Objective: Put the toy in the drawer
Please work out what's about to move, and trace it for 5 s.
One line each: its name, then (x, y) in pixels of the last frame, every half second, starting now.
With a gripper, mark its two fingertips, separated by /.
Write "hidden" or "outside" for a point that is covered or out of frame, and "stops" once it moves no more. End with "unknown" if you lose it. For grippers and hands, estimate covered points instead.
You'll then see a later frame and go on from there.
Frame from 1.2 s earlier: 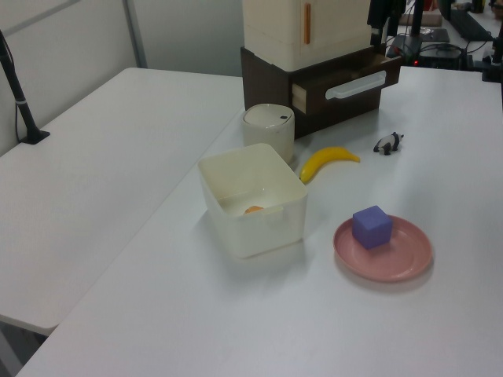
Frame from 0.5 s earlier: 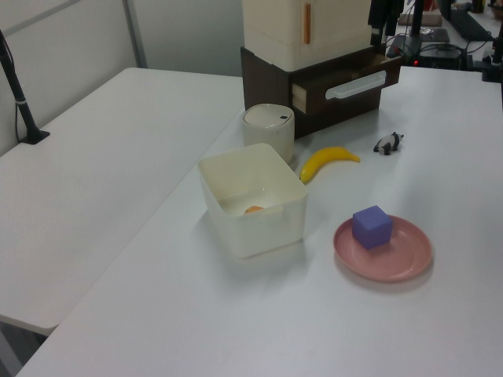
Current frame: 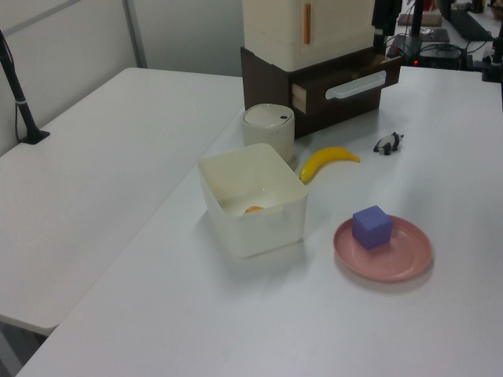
gripper: (389, 36)/(378, 46) (389, 37)/(382, 47) (394, 38)/(391, 49) (401, 39)/(400, 54) (408, 56)/(413, 74) (392, 85)/(400, 105) (387, 108)/(397, 129) (389, 121)/(400, 143) (389, 129)/(396, 143) (389, 134)/(392, 141) (385, 134)/(387, 141)

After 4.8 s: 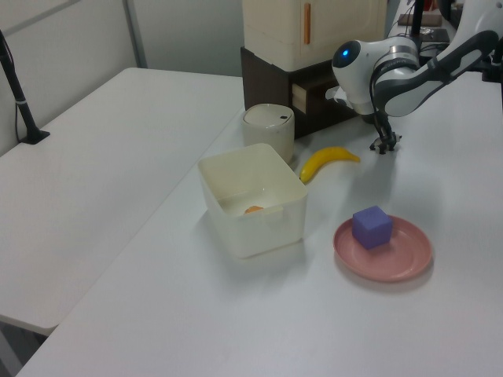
black and white panda toy: (385, 142) (369, 121) (353, 84) (343, 56) (339, 49) (344, 69) (349, 74) stops
gripper: (389, 134)/(391, 141) (377, 120)/(379, 128) (362, 72)/(360, 78) (352, 52)/(347, 57) (349, 47)/(342, 52) (355, 36)/(339, 47) (358, 32)/(336, 46) (367, 37)/(341, 47) (385, 32)/(360, 43) (388, 32)/(365, 45) (385, 31)/(369, 46)

